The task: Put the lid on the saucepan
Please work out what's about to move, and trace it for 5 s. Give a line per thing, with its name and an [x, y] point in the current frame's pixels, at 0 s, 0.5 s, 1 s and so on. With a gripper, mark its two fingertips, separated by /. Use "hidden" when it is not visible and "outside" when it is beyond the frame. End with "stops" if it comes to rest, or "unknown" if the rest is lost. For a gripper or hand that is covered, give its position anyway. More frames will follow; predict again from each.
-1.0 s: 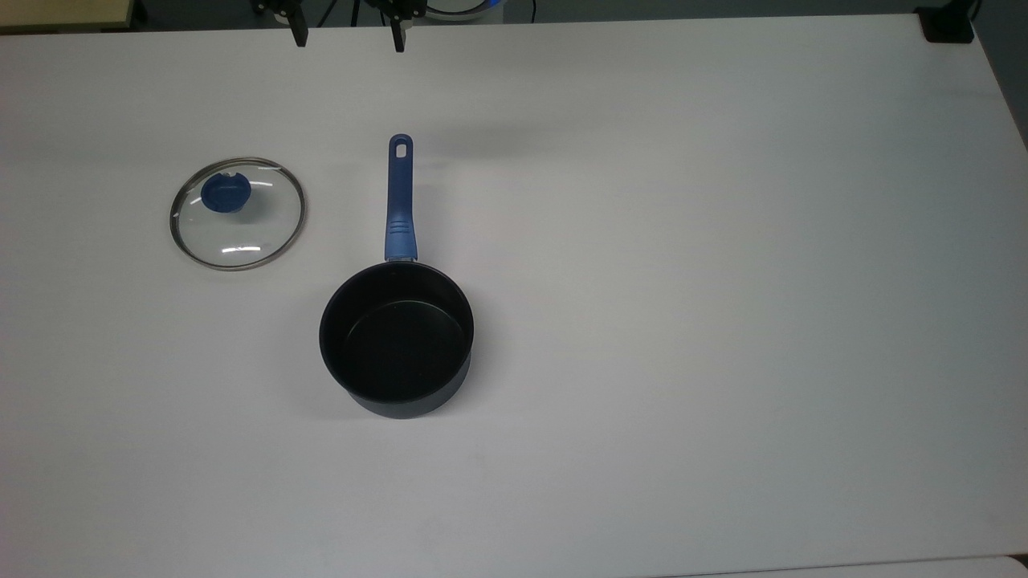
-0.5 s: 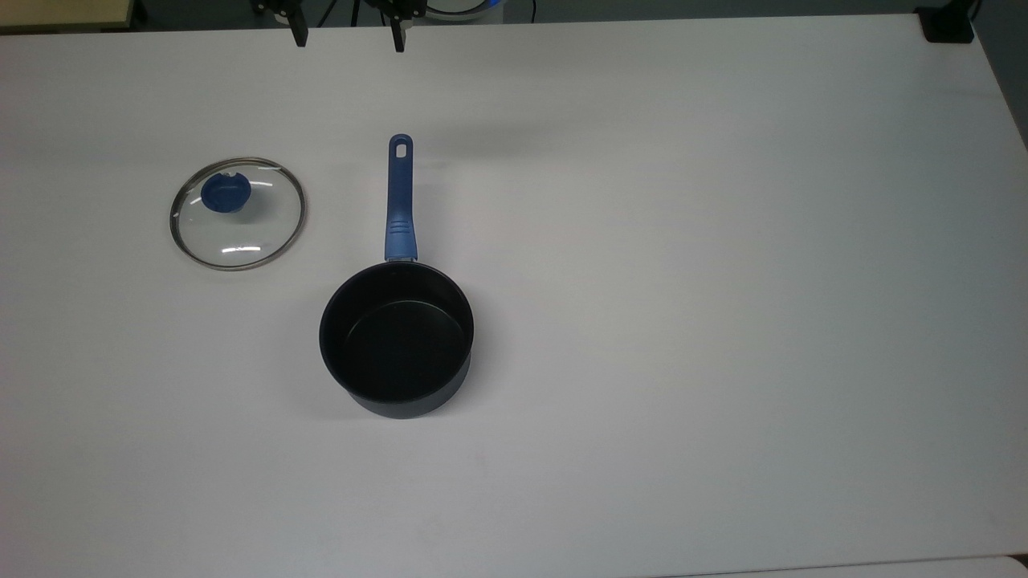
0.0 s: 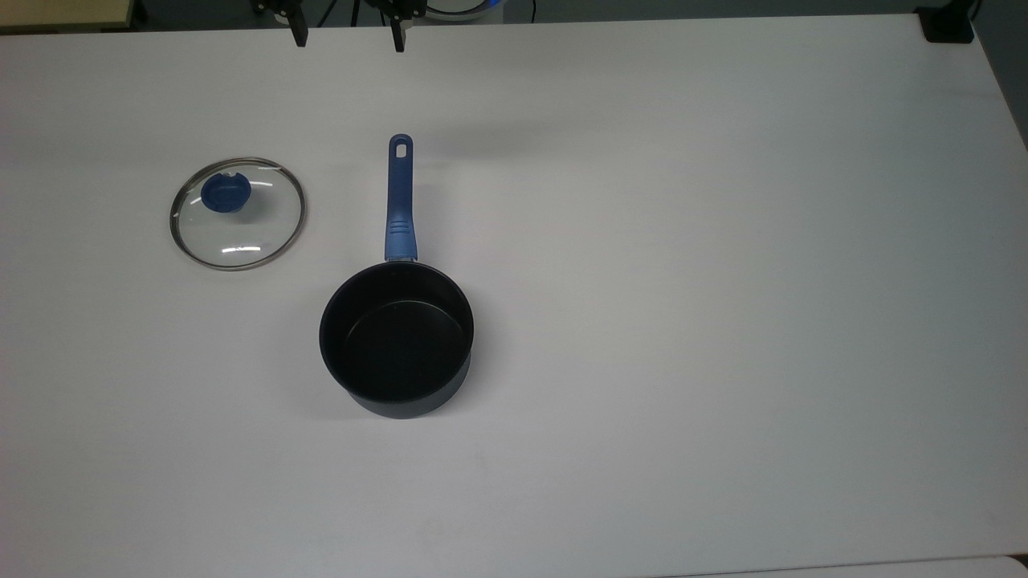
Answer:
glass lid with blue knob: [238, 212] [238, 212] [238, 212] [238, 212] [238, 212] [237, 213] [235, 220] [286, 237] [356, 290] [383, 327] [384, 332]
gripper: [306, 42]/[395, 46] [290, 44]/[380, 41] [230, 61]/[312, 50] [176, 128]/[253, 125] [182, 177]/[253, 182] [197, 193]/[262, 196] [203, 202]/[248, 209] [222, 204]/[274, 214] [328, 260]/[375, 277] [353, 299]/[399, 317] [341, 299]/[389, 317]

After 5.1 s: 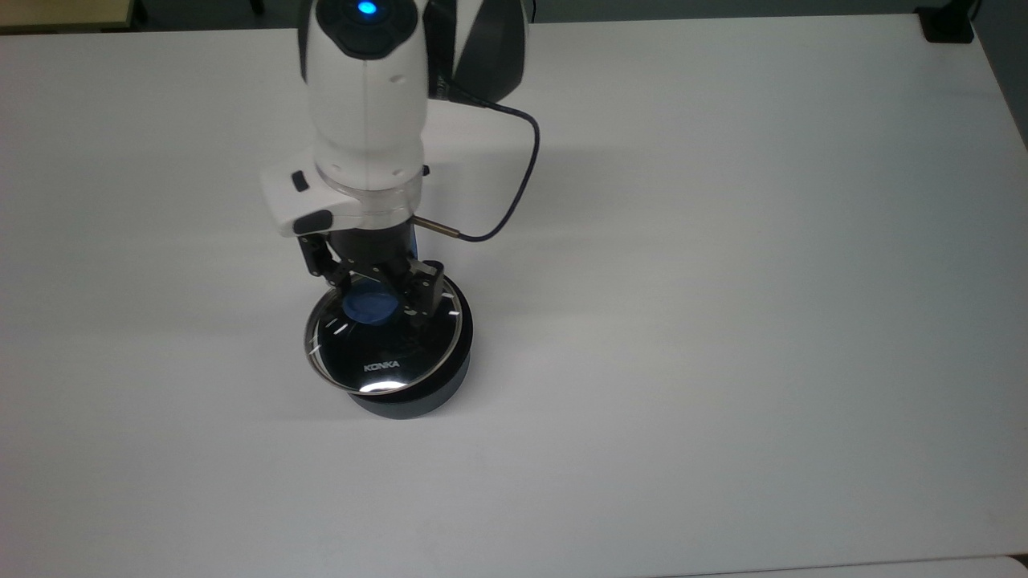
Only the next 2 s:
gripper: [347, 300]/[395, 318] [365, 301]/[419, 319] [326, 236]/[403, 267] [287, 47]/[374, 73] [278, 12]/[369, 15]

